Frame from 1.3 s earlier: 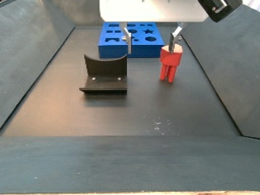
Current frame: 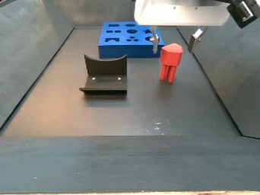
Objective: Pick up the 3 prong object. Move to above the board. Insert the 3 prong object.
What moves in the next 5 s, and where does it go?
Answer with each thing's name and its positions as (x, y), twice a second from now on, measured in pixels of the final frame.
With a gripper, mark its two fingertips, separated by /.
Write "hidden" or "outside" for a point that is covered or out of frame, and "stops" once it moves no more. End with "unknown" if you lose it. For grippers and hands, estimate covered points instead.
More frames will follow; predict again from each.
red three-prong peg: (170, 61) (169, 61) (169, 61) (171, 61) (176, 53) (182, 40) (191, 22) (198, 0) (177, 0) hidden hidden
gripper: (157, 51)/(187, 51) (160, 56)/(177, 56) (162, 55)/(175, 55) (165, 56)/(177, 55) (167, 52)/(179, 52) (176, 32)/(189, 33) (184, 10)/(198, 11) outside outside outside outside

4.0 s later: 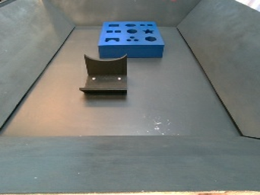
red three-prong peg: (177, 0) hidden hidden hidden (140, 0) (137, 1) (135, 10) (135, 15) (135, 18) (135, 21) (135, 22)
gripper: outside outside outside outside outside outside (129, 0)/(140, 1) (131, 8)/(139, 10) (132, 11)/(138, 15) (133, 13)/(135, 17) (134, 14)/(134, 18)

